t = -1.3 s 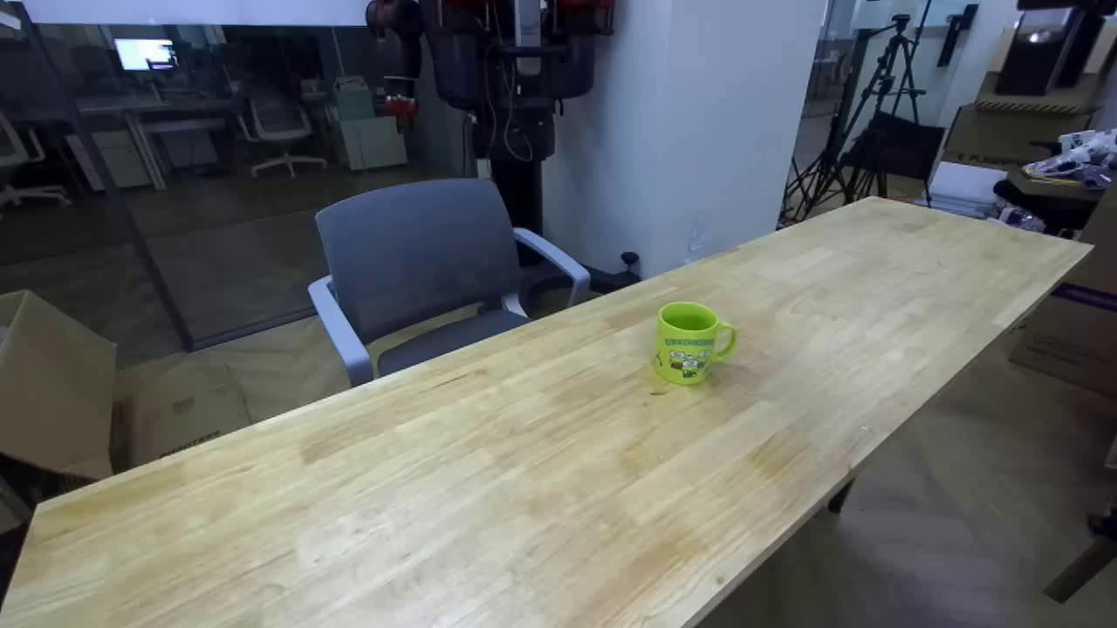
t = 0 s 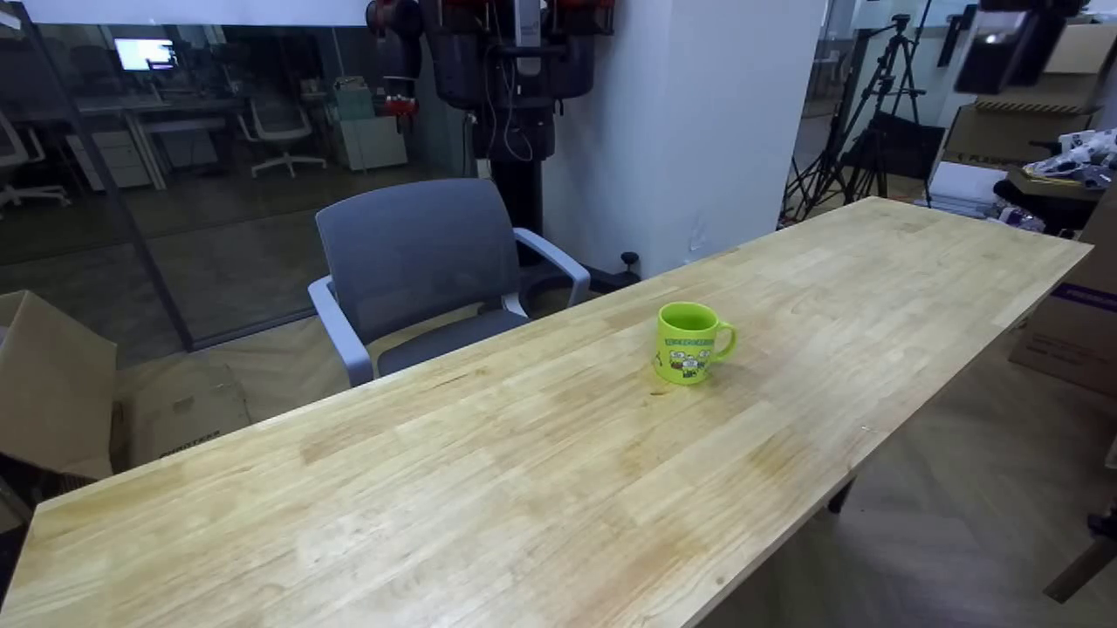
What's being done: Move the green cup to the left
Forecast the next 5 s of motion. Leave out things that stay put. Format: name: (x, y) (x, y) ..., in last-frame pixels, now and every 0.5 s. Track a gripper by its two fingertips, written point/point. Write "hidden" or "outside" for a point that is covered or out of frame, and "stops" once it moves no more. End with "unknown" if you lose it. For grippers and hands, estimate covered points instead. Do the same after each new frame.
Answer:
gripper: (1015, 80)/(980, 88) (867, 153)/(832, 178) (810, 205)/(793, 238) (790, 210)/(770, 240) (739, 258)/(730, 284) (732, 274)/(725, 300) (707, 300)/(701, 330) (702, 318)/(703, 350) (698, 334)/(700, 357) (694, 343)/(695, 349) (692, 342)/(692, 345)

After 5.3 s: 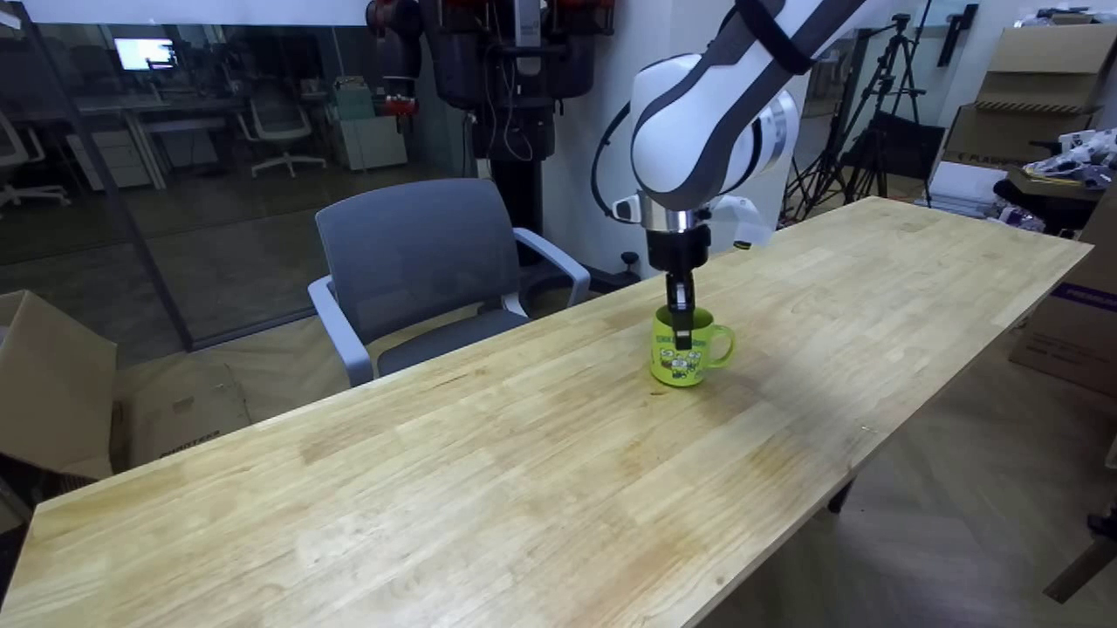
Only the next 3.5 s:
green cup: (686, 345) (642, 347) (611, 342) (617, 355) (614, 365) stops
gripper: (684, 344)/(684, 348) (635, 347)/(635, 351) (604, 343)/(603, 347) (612, 355)/(611, 359) (608, 370)/(608, 374) (603, 368)/(603, 372) (597, 350)/(595, 372) (590, 332)/(586, 368)

